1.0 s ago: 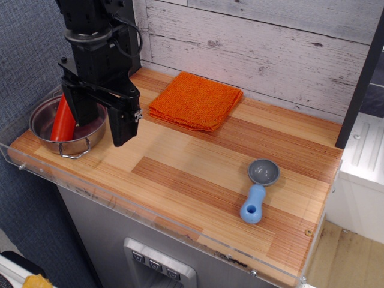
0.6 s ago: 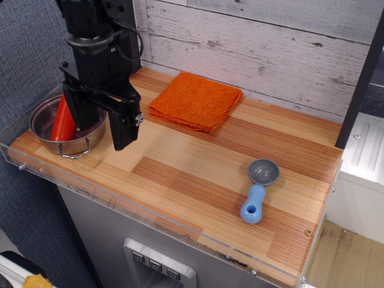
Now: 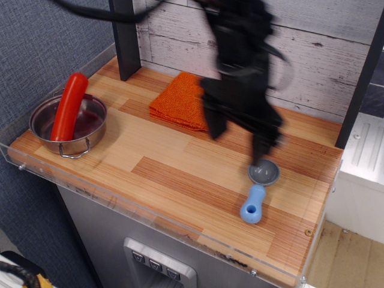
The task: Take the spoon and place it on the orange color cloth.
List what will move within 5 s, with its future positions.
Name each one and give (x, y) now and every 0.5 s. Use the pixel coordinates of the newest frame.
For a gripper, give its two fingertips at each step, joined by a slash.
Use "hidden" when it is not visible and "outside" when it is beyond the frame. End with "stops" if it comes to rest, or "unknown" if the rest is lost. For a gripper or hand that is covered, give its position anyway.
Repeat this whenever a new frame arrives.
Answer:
spoon with blue handle: (259, 189) (258, 191) (257, 204) (263, 211) (247, 184) (224, 151) (202, 117) (186, 95) (175, 80) (179, 96) (185, 98)
black gripper: (217, 137)/(257, 162) (256, 182)/(298, 210) (246, 194)/(287, 223) (255, 205)/(278, 222) (242, 180)/(259, 192) (220, 147)/(236, 157) (198, 114)/(214, 122) (183, 92)/(198, 99) (173, 78)/(187, 85) (169, 81)/(190, 88) (166, 83)/(196, 95)

